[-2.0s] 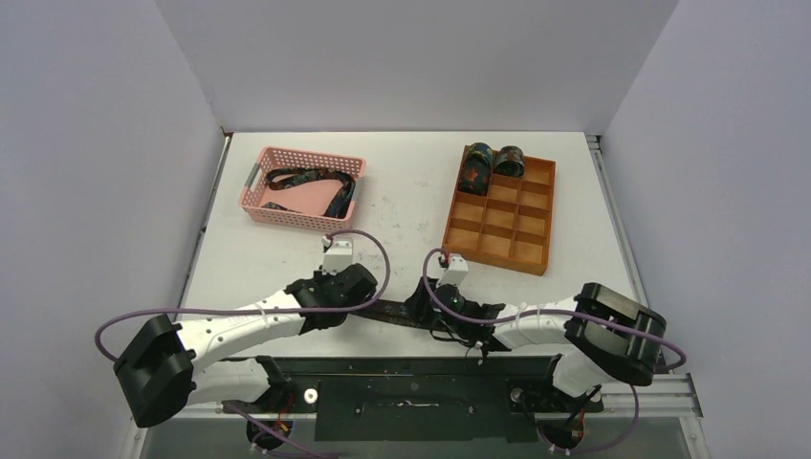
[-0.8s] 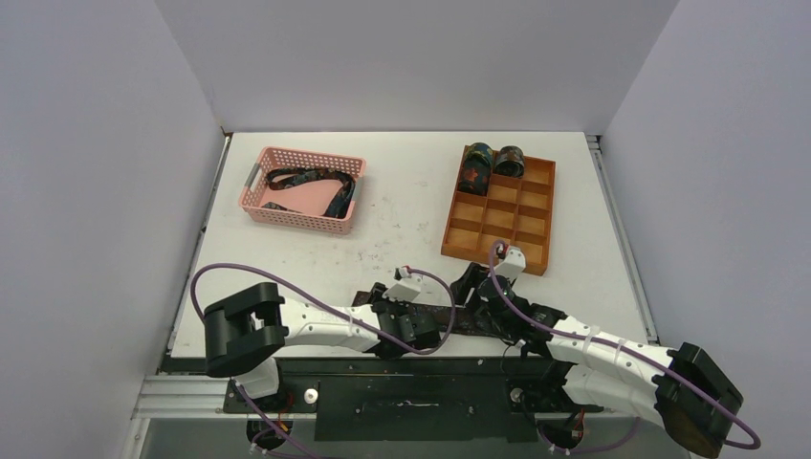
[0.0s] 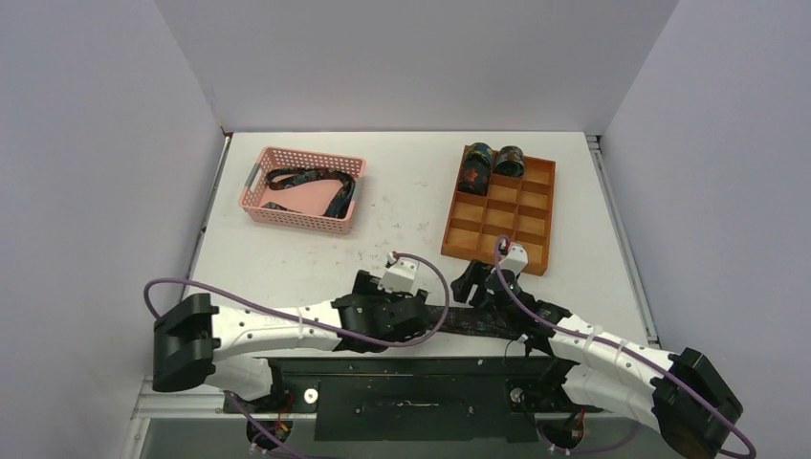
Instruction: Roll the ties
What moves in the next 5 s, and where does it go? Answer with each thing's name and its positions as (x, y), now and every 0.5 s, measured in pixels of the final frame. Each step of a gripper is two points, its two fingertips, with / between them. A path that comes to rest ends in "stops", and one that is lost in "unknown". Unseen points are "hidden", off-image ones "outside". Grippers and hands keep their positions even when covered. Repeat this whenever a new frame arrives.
robot's left gripper: (370, 297)/(407, 309) (317, 274)/(344, 261) (332, 291)/(354, 276) (335, 290)/(356, 275) (334, 290)/(355, 276) (335, 295)/(356, 280) (343, 297)/(362, 282) (348, 298)/(365, 285) (358, 301)/(372, 288) (365, 308)/(375, 299) (373, 311)/(378, 306)
robot's right gripper: (454, 284)/(476, 290) (390, 294)/(404, 292) (377, 303)/(388, 301) (385, 299)/(398, 298) (373, 297)/(393, 293) (385, 302)/(395, 300) (388, 307)/(396, 307) (386, 307)/(388, 307) stops

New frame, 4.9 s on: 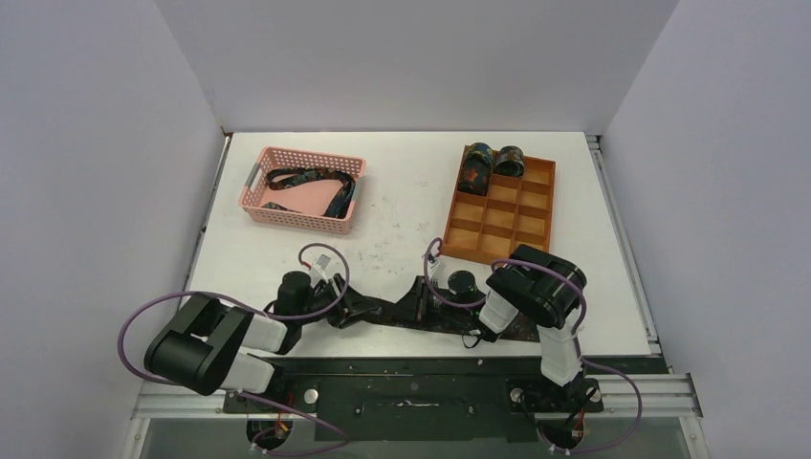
dark patterned tie: (450, 320) (449, 318) (431, 310) (414, 302) (399, 295) stops
robot's left gripper: (372, 312)/(378, 306) (375, 309)/(377, 308) (353, 297)/(356, 296) (326, 298)/(330, 296) (314, 294)/(318, 294) (322, 290)/(326, 290) (334, 287)/(338, 288) (340, 290)/(359, 294) (344, 285)/(380, 287) (315, 274)/(345, 260) (313, 285)/(337, 268)
robot's right gripper: (387, 312)/(389, 312) (382, 309)/(393, 308) (404, 291)/(427, 287) (416, 290)/(440, 286) (420, 296)/(445, 291) (424, 300)/(449, 295) (438, 301)/(464, 300) (440, 301)/(467, 301) (445, 298)/(473, 297) (412, 304)/(435, 296) (375, 301)/(398, 293)

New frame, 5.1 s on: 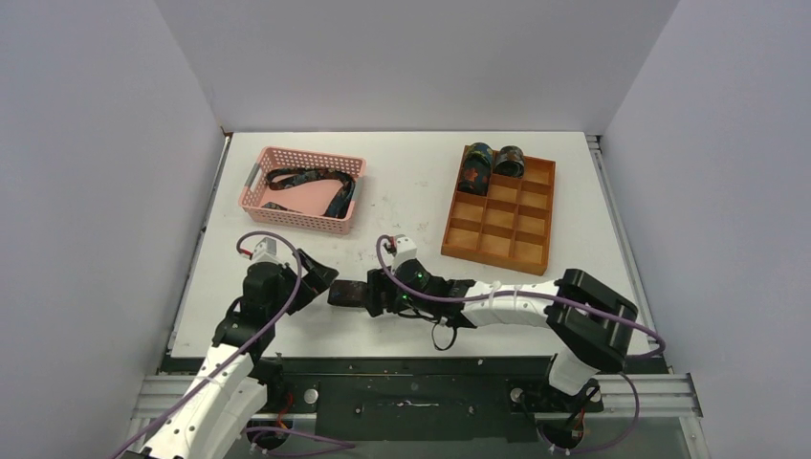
robot's left gripper: (312, 289)/(335, 271) (312, 295)/(336, 276) (318, 297)/(342, 278) (328, 294)/(349, 277) (345, 288)/(359, 273) (351, 283)/(356, 278) (357, 285)/(358, 284) (338, 283)/(341, 283) (332, 279)/(335, 279) (347, 280)/(349, 280) (356, 286)/(372, 291)
robot's right gripper: (363, 299)/(387, 291) (358, 291)/(378, 285) (370, 285)/(387, 282) (374, 286)/(388, 283) (375, 284)/(388, 282) (375, 284)/(388, 282) (375, 285)/(396, 283) (410, 293)/(434, 291) (435, 308)/(460, 306) (443, 312)/(467, 313) (445, 312)/(468, 313)

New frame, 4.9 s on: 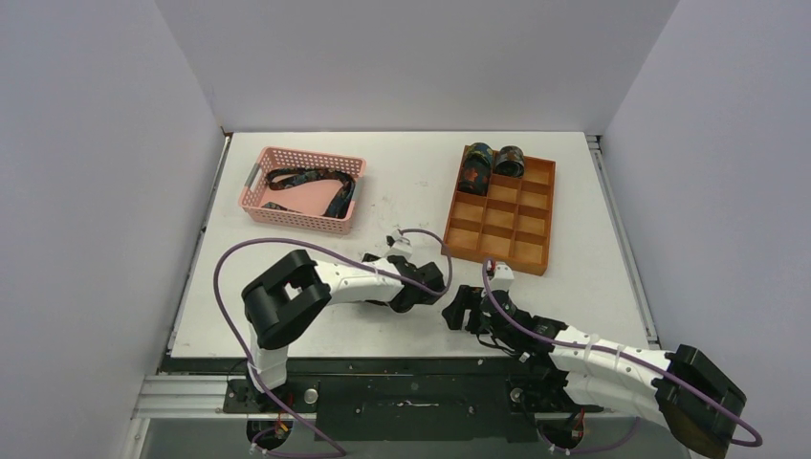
dark patterned tie: (393, 290) (393, 290) (392, 290) (392, 289) (394, 284) (397, 282) (397, 282) (397, 282) (398, 282) (391, 283) (374, 282)
robot's left gripper: (354, 285)/(368, 289) (357, 284)/(390, 290) (314, 273)/(342, 258) (314, 287)/(335, 268) (325, 288)/(345, 269) (330, 270)/(351, 255) (339, 271)/(362, 265) (352, 275)/(370, 272) (366, 275)/(369, 274) (357, 277)/(361, 277) (338, 273)/(343, 274)
robot's right gripper: (444, 312)/(468, 313) (446, 312)/(471, 312) (398, 292)/(421, 287) (364, 287)/(385, 281) (377, 285)/(396, 281) (377, 282)/(398, 278) (382, 276)/(403, 274) (396, 279)/(416, 277) (398, 278)/(418, 277) (410, 280)/(429, 279) (427, 303)/(447, 301)

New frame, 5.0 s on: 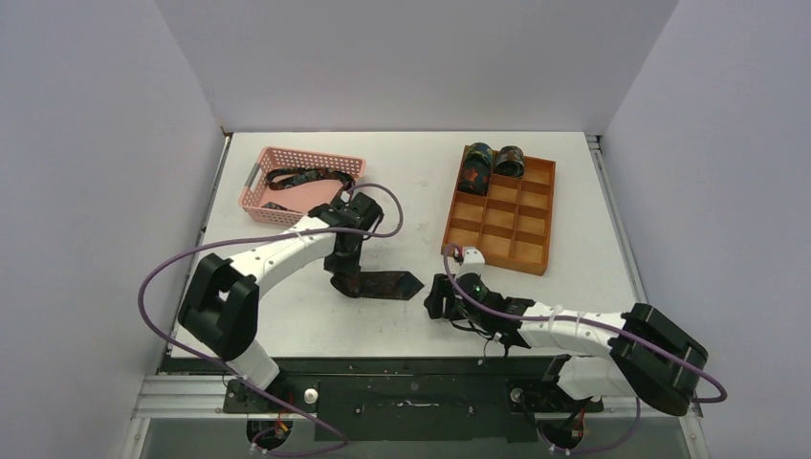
dark patterned tie: (375, 283) (356, 277) (360, 280) (368, 280) (370, 281) (371, 280) (371, 280) (368, 278) stops
robot's left gripper: (339, 272)/(344, 273) (327, 265)/(332, 267) (331, 269)/(335, 272) (344, 274)/(353, 282) (348, 270)/(376, 285) (344, 260)/(381, 268) (325, 290)/(344, 280) (334, 307)/(348, 298) (343, 299)/(347, 296) (343, 305)/(345, 304) (346, 309)/(348, 307)
robot's right gripper: (426, 302)/(445, 300) (441, 315)/(461, 314) (444, 316)/(463, 315) (445, 316)/(464, 315) (445, 316)/(467, 315) (432, 305)/(454, 303) (365, 273)/(377, 271) (369, 278)/(377, 277) (365, 257)/(377, 255) (369, 249)/(377, 248) (386, 264)/(393, 263)

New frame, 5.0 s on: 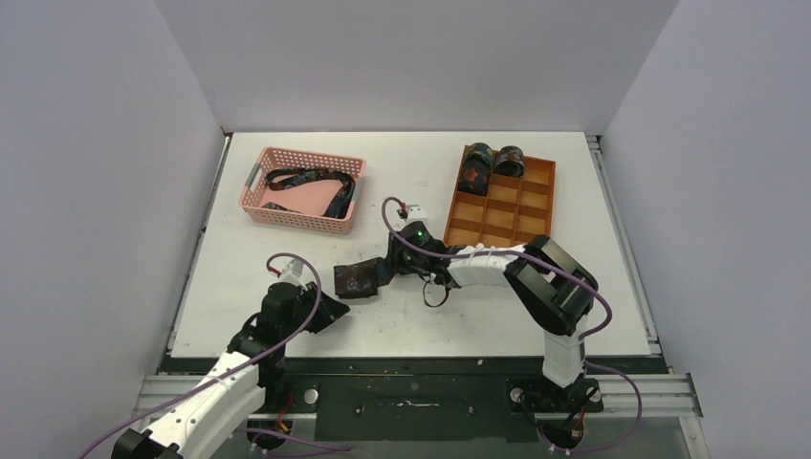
robot's left gripper: (346, 309)/(348, 307) (349, 310)/(351, 309) (339, 317)/(339, 317) (336, 317)/(336, 317) (344, 306)/(344, 306) (351, 301)/(351, 301) (350, 298)/(350, 298) (335, 307)/(335, 307) (312, 268)/(313, 267) (279, 266)/(310, 248) (297, 274)/(330, 260)
robot's right gripper: (385, 264)/(393, 263) (394, 286)/(403, 284) (376, 241)/(386, 239) (350, 253)/(358, 250) (349, 264)/(356, 261) (348, 274)/(354, 272) (360, 270)/(369, 268) (400, 262)/(412, 260) (402, 312)/(409, 308) (392, 324)/(400, 319) (399, 303)/(407, 300)

